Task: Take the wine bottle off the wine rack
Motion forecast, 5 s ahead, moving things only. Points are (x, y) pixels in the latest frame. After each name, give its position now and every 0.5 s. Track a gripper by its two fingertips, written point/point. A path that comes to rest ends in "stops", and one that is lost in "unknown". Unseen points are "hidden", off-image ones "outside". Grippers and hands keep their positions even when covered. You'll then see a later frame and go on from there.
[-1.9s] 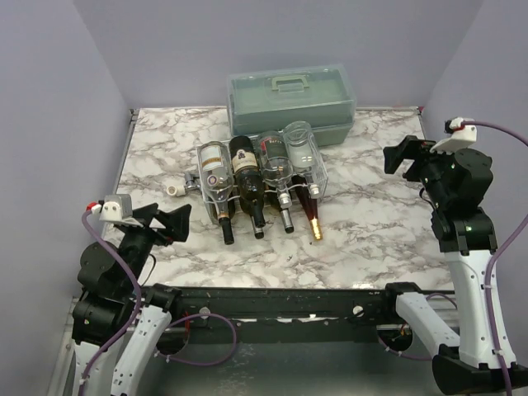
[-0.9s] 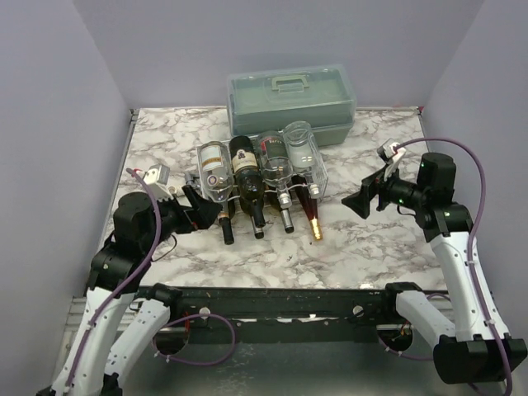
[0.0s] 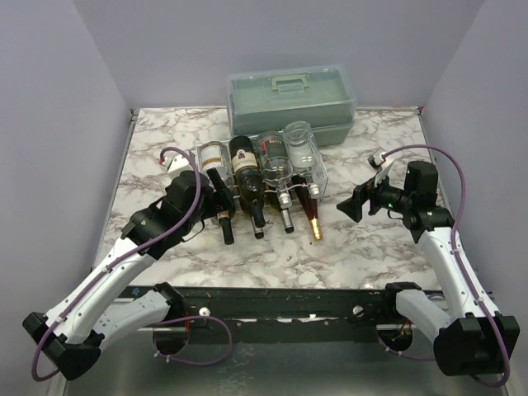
clear bottle with orange-white label: (216, 174) (216, 174) (216, 174) (216, 174) (216, 174) (215, 175) (213, 175) (211, 176) (217, 176) (229, 178) (246, 177)
robot's left gripper: (205, 203)/(231, 193) (211, 211)/(232, 203) (216, 209)/(233, 203) (216, 210)/(232, 205) (218, 209)/(231, 204) (220, 208)/(230, 205) (213, 212)/(223, 211) (202, 214)/(213, 213) (210, 214)/(221, 214) (218, 217)/(228, 218) (237, 215)/(246, 217)

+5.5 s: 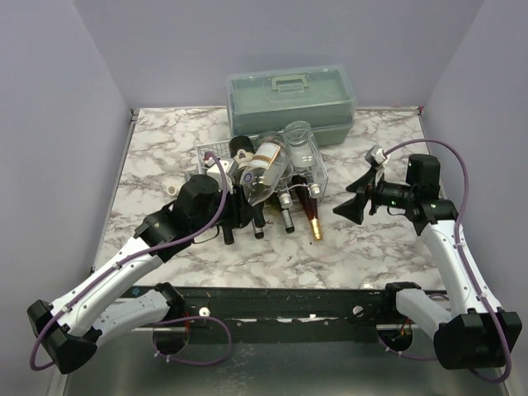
clear bottle with orange-white label: (262, 176) (283, 183) (307, 190) (323, 203) (335, 215) (340, 226) (344, 235) (344, 244) (341, 251) (337, 256) (334, 259)
robot's left gripper: (248, 208)/(257, 211) (258, 214)/(267, 217) (283, 222)/(291, 226) (299, 232)/(307, 235) (311, 241)/(319, 243) (323, 246)/(332, 246) (326, 254)/(336, 253) (326, 259)/(336, 257) (329, 263)/(340, 259) (330, 267)/(341, 262) (337, 259)/(358, 250)
robot's right gripper: (334, 209)/(346, 189) (338, 206)/(349, 181) (347, 208)/(356, 175) (352, 231)/(355, 194) (351, 240)/(348, 203) (346, 250)/(340, 214) (341, 257)/(335, 223) (338, 262)/(331, 228) (337, 266)/(329, 232) (337, 271)/(328, 238) (337, 272)/(327, 239)

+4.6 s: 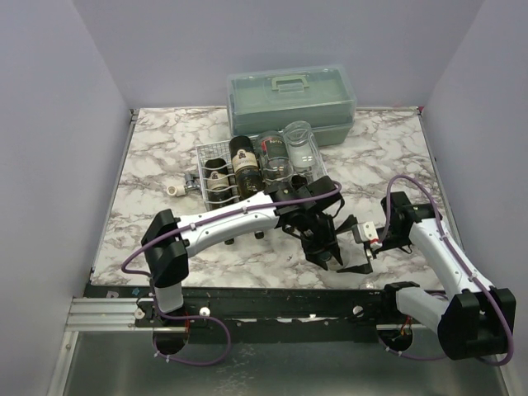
clear bottle with orange-white label: (337, 257) (333, 259) (332, 259) (332, 259) (332, 259) (332, 257) (355, 238) (363, 197) (371, 163) (379, 139) (378, 126)
robot's left gripper: (330, 266)/(341, 262) (337, 258)/(358, 249) (334, 254)/(356, 245) (326, 246)/(352, 242) (302, 221)/(327, 230) (261, 205)/(284, 213) (237, 183)/(263, 197) (226, 177)/(254, 196) (221, 176)/(249, 195) stops
robot's right gripper: (337, 271)/(328, 238) (337, 273)/(327, 240) (338, 270)/(330, 238) (337, 260)/(331, 227) (337, 257)/(331, 226) (336, 246)/(334, 236) (348, 227)/(347, 217) (357, 173)/(362, 166) (376, 129)/(384, 127) (383, 111)/(392, 110) (384, 95)/(393, 95)

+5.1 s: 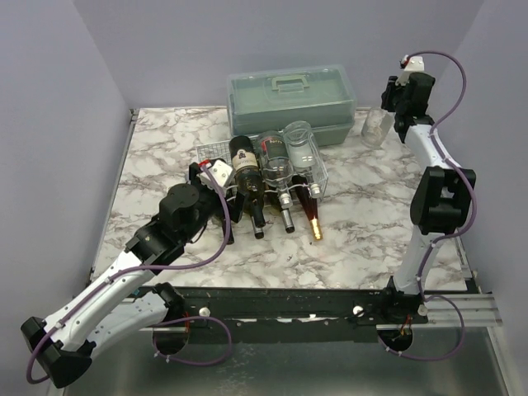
clear bottle with orange-white label: (378, 124) (368, 120) stops
robot's right gripper: (383, 94)/(392, 94) (375, 92)/(383, 92) (374, 77)/(391, 78) (377, 66)/(405, 67) (366, 91)/(394, 87) (347, 148)/(369, 133) (342, 181)/(360, 161) (337, 201)/(352, 183) (335, 185)/(351, 173) (310, 183)/(329, 169) (303, 180)/(325, 172)

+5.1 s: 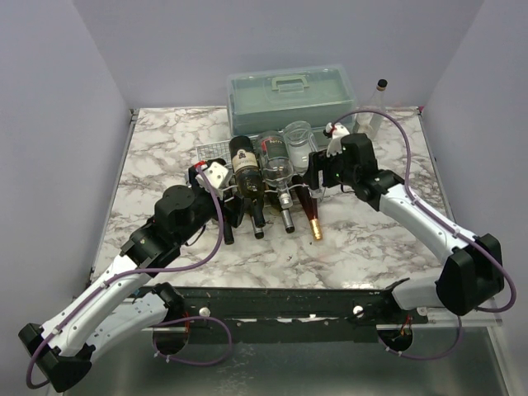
clear bottle with silver cap: (303, 153) (303, 153) (303, 153) (303, 153) (303, 153) (305, 154) (307, 153) (312, 151) (319, 152) (330, 149) (338, 144)
robot's right gripper: (303, 177)/(323, 171) (305, 177)/(318, 174) (302, 179)/(316, 177) (303, 179)/(316, 177) (305, 179)/(314, 178) (307, 179)/(316, 178) (312, 180)/(321, 178) (316, 179)/(325, 177) (324, 178)/(333, 177) (334, 177)/(343, 176) (342, 174)/(352, 171)

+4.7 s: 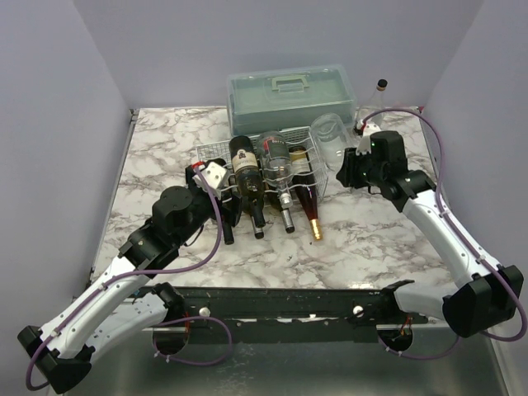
clear bottle with silver cap: (335, 145) (340, 143) (351, 141) (358, 144) (361, 148) (365, 153) (370, 161) (374, 172) (377, 177) stops
robot's right gripper: (338, 175)/(348, 173) (347, 172)/(357, 169) (365, 161)/(375, 157) (378, 169)/(386, 162) (385, 167)/(391, 158) (396, 166)/(400, 157) (407, 168)/(407, 157) (412, 173)/(410, 163) (414, 165)/(408, 156) (406, 160)/(396, 148) (407, 157)/(394, 135)

